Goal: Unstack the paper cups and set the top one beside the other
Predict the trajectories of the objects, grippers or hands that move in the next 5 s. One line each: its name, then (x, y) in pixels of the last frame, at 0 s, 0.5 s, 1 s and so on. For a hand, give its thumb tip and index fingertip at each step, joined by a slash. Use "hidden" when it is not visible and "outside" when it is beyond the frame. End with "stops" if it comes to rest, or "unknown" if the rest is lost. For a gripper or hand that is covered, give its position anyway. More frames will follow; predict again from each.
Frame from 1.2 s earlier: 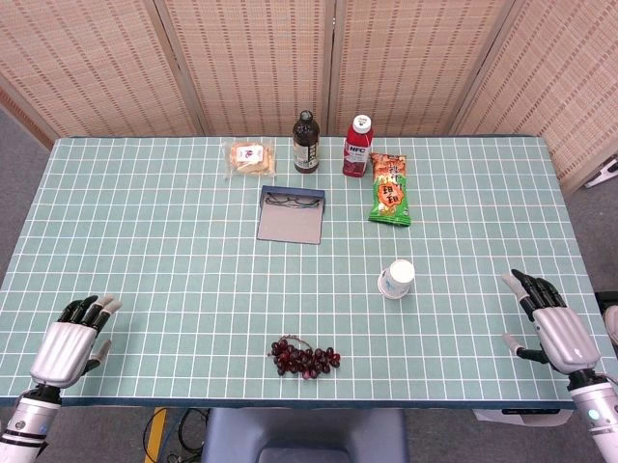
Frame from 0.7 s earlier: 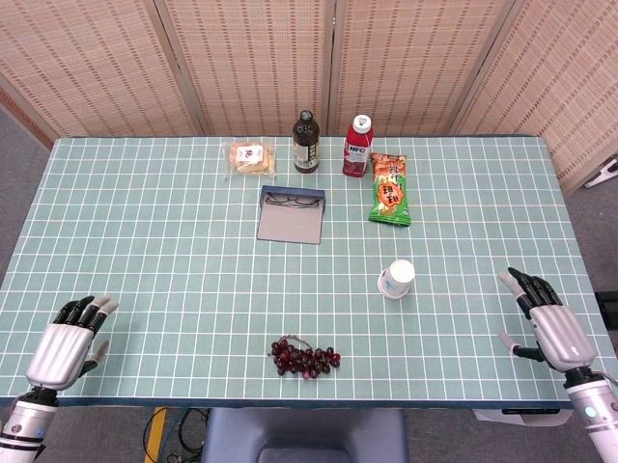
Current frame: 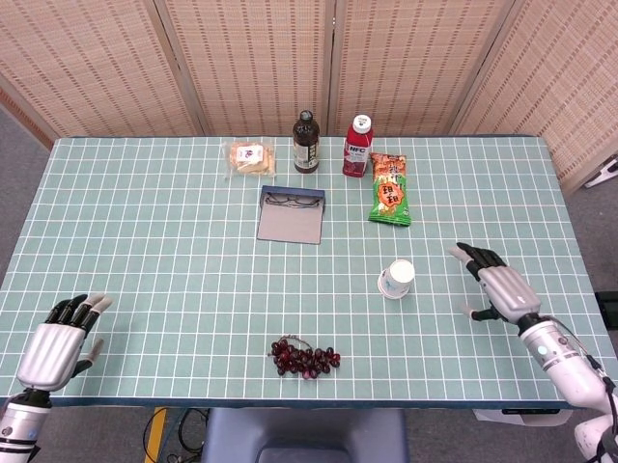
white paper cup: (397, 278) (397, 278) (397, 278) (397, 278) (397, 278) (398, 277) (402, 264) (429, 256) (450, 267) (446, 276) (440, 276)
right robot hand: (462, 308)/(450, 250) (429, 299)/(414, 247) (412, 294)/(399, 248) (408, 289)/(396, 252) (408, 285)/(395, 255) (408, 283)/(396, 254) (414, 274)/(403, 241) (442, 268)/(432, 233) (461, 277)/(452, 245) (456, 283)/(447, 254) (449, 283)/(440, 255)

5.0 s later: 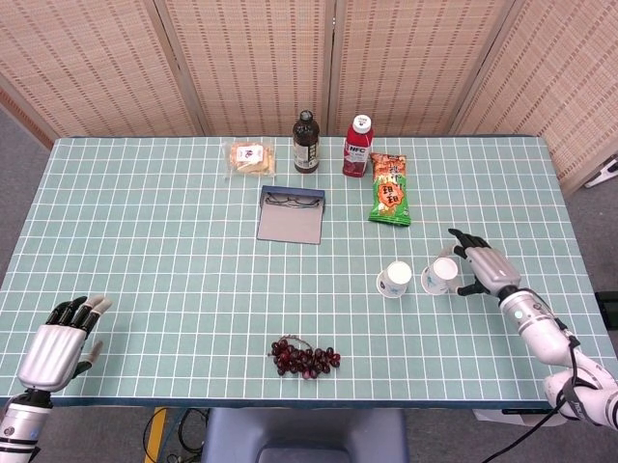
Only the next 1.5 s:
right robot hand: (449, 283)/(439, 255) (450, 288)/(442, 231) (475, 309)/(468, 250) (491, 329)/(488, 269)

